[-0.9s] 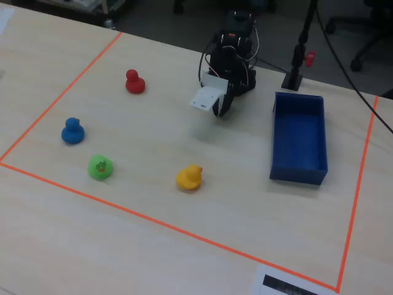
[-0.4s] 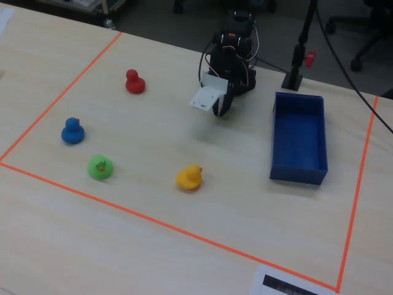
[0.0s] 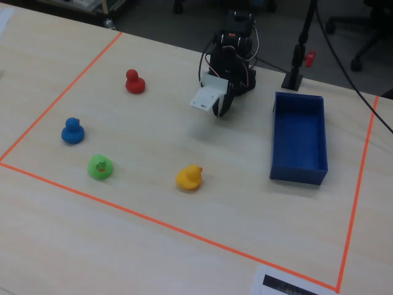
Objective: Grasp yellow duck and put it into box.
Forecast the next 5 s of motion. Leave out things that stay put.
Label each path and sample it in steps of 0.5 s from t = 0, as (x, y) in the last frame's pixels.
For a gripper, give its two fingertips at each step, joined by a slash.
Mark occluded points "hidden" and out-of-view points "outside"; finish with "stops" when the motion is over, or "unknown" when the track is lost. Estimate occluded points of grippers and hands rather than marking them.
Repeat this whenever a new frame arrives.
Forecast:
yellow rubber duck: (189, 178) (189, 178) (189, 178) (189, 178) (189, 178) (189, 178) (189, 178) (189, 178) (189, 178) (203, 158) (253, 122)
gripper: (218, 116)/(218, 116) (218, 116)/(218, 116) (218, 116)/(218, 116) (218, 116)/(218, 116) (218, 116)/(218, 116) (205, 110)/(219, 117) (187, 154)/(210, 168) (177, 167)/(197, 183) (182, 173)/(202, 189) (188, 174)/(191, 176) (267, 112)/(270, 113)

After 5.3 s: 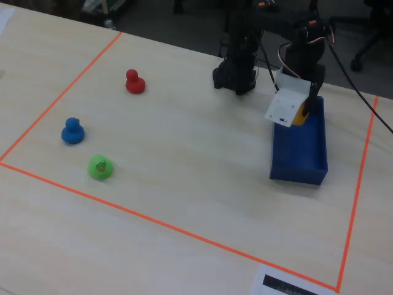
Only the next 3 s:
yellow rubber duck: (297, 113) (292, 130) (290, 134) stops
gripper: (296, 115)/(300, 116) (286, 124)/(306, 132) (252, 105)/(259, 106) (201, 115)/(201, 115) (211, 120)/(211, 120) (214, 116)/(215, 116) unknown

